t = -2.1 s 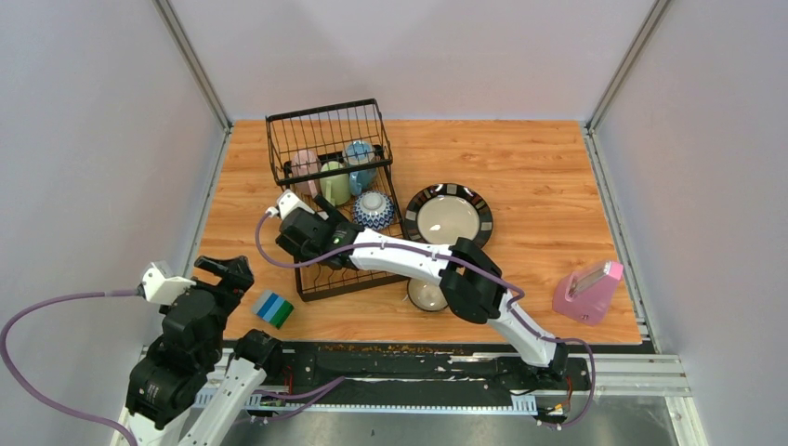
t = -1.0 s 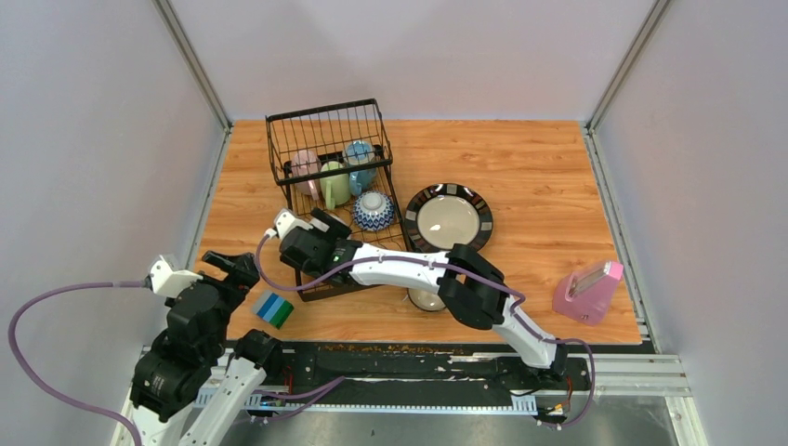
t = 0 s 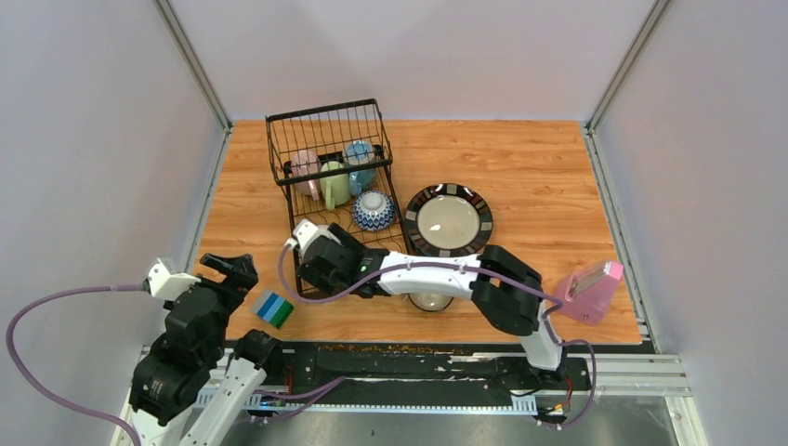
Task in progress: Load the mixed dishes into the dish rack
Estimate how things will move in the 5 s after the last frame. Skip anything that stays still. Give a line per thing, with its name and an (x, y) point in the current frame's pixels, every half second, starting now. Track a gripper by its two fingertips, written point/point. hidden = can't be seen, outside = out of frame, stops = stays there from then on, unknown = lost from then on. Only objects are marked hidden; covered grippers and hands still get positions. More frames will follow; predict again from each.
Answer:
white bowl: hidden (319, 248) (320, 246) (321, 241) (322, 236) (322, 230) stops
robot's left gripper: (223, 281)/(247, 255) (234, 277)/(259, 253) (238, 271)/(265, 249) (241, 269)/(268, 246) (262, 260)/(291, 243) (312, 250)/(340, 245) (348, 260)/(377, 265) (382, 266)/(409, 275) (388, 275)/(415, 285) (399, 277)/(424, 286) (419, 278)/(424, 280)
robot's right gripper: (326, 272)/(347, 245) (333, 257)/(360, 249) (315, 260)/(347, 250) (327, 241)/(358, 236) (345, 238)/(376, 231) (435, 262)/(465, 269) (454, 277)/(472, 287) (446, 281)/(462, 287) (450, 288)/(454, 289) (456, 288)/(458, 288) (458, 281)/(460, 282)

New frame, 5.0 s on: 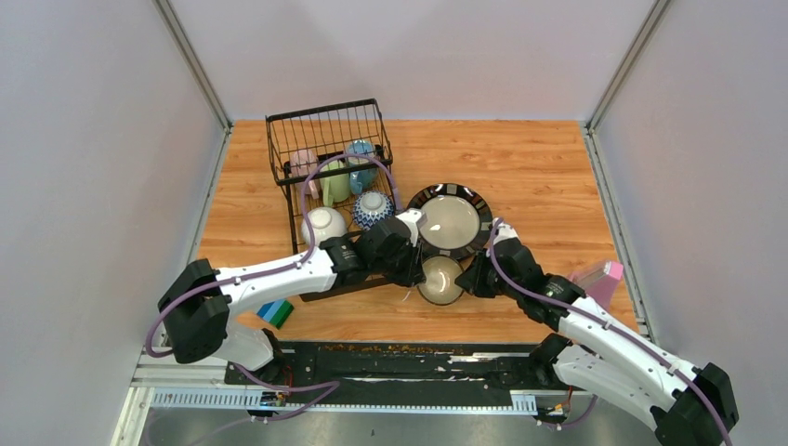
dark bowl with beige interior: (441, 281) (429, 275) (408, 273) (383, 259) (379, 252) (378, 240) (379, 236) (378, 237) (376, 239) stops
robot's left gripper: (419, 277)/(424, 279) (414, 271)/(417, 272) (389, 266)/(391, 267) (367, 256)/(368, 256) (367, 251)/(368, 251) (371, 237)/(372, 237) (373, 234)/(374, 234) (374, 233)/(374, 233) (372, 236)/(373, 236) (367, 244)/(368, 243) (356, 247)/(369, 244)
robot's right gripper: (458, 281)/(460, 281) (454, 274)/(457, 274) (428, 269)/(437, 266) (412, 269)/(432, 263) (394, 266)/(409, 260) (386, 251)/(399, 246) (385, 245)/(399, 237) (386, 235)/(398, 227) (384, 237)/(397, 231) (379, 242)/(393, 238) (377, 240)/(393, 239)

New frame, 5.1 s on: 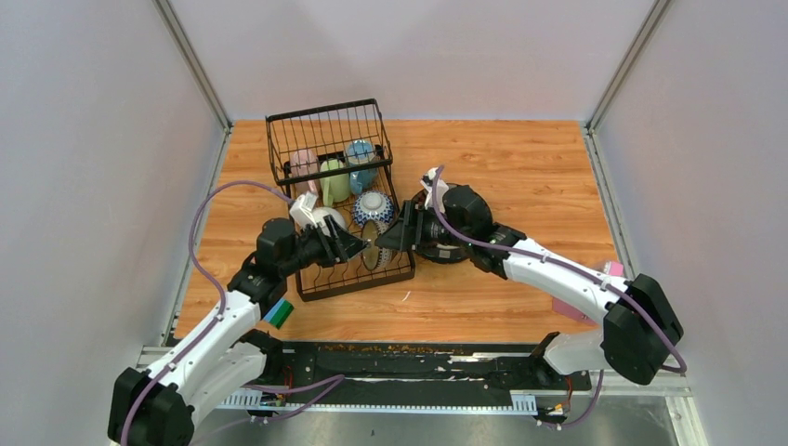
dark bowl with beige interior: (377, 245) (380, 240) hidden hidden (362, 255) (361, 256) (360, 256) (358, 256) stops
robot's left gripper: (354, 247)/(369, 243) (314, 246)/(341, 238) (265, 269)/(296, 252) (258, 273)/(289, 254) (251, 274)/(281, 254) (230, 275)/(258, 252) stops
robot's right gripper: (378, 241)/(395, 241) (373, 235)/(394, 234) (356, 252)/(381, 240) (359, 254)/(381, 237) (356, 266)/(373, 245) (350, 271)/(366, 244) (348, 272)/(364, 244) (345, 274)/(362, 249) (347, 270)/(367, 250) (340, 260)/(367, 242) (346, 256)/(372, 242)

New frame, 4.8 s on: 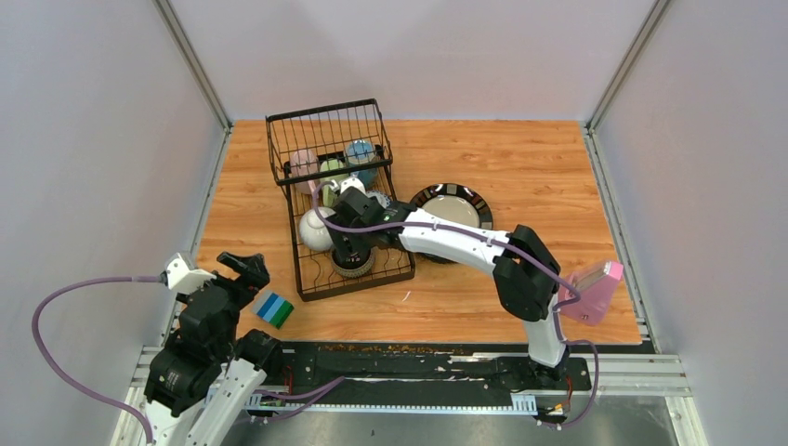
white bowl: (323, 229) (323, 229) (323, 229) (323, 229) (322, 235) (324, 242) stops
black wire dish rack: (341, 201) (341, 201) (341, 201) (341, 201) (343, 207) (344, 215) stops
robot's left gripper: (232, 277)/(259, 254) (243, 272)/(270, 250) (268, 261)/(298, 244) (274, 258)/(305, 244) (272, 258)/(304, 244) (288, 248)/(319, 239) (311, 240)/(339, 239) (312, 242)/(341, 243) (315, 243)/(345, 244) stops
robot's right gripper: (343, 249)/(372, 236) (359, 271)/(385, 256) (367, 262)/(395, 249) (370, 278)/(395, 263) (370, 291)/(394, 275) (378, 294)/(404, 276) (447, 229)/(476, 236) (475, 225)/(495, 240) (477, 221)/(489, 232) stops

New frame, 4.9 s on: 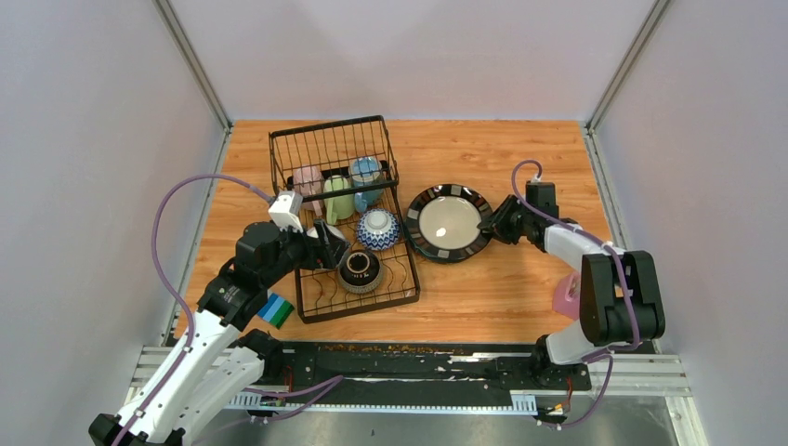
dark-rimmed cream plate: (449, 222) (451, 222) (450, 222) (449, 222) (448, 222) (448, 222) (459, 224) (462, 225) stops
robot's left gripper: (320, 241)/(349, 243) (320, 241)/(349, 243) (321, 241)/(350, 243) (322, 241)/(351, 244) (323, 240)/(352, 243) (352, 242)/(381, 256) (419, 206)/(449, 229) (441, 195)/(470, 215) (429, 195)/(457, 209) (428, 205)/(456, 217) (421, 204)/(449, 217)
robot's right gripper: (481, 226)/(486, 230) (482, 226)/(487, 229) (484, 227)/(487, 230) (483, 225)/(485, 227) (482, 227)/(485, 231) (481, 223)/(484, 227) (494, 225)/(496, 228) stops

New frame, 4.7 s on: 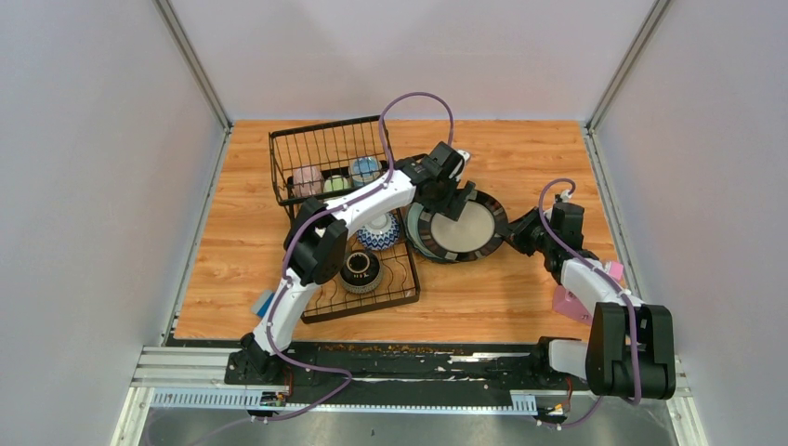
dark-rimmed cream plate: (463, 225) (467, 229) (471, 232) (473, 233) (476, 232) (484, 228) (491, 225) (499, 218) (506, 194) (495, 153) (443, 95)
robot's left gripper: (427, 203)/(455, 216) (426, 208)/(453, 221) (438, 215)/(462, 226) (439, 216)/(463, 227) (443, 215)/(467, 226) (445, 212)/(470, 225) (460, 196)/(484, 214) (459, 189)/(483, 209) (445, 172)/(473, 193) (381, 139)/(418, 159) (299, 150)/(342, 154)
robot's right gripper: (497, 229)/(499, 231) (497, 229)/(499, 232) (490, 230)/(494, 236) (492, 231)/(495, 235) (496, 230)/(499, 233) (503, 225)/(506, 228) (511, 223)/(514, 226) (516, 218)/(520, 221) (529, 195)/(534, 196) (529, 155)/(536, 156) (479, 102)/(486, 101)

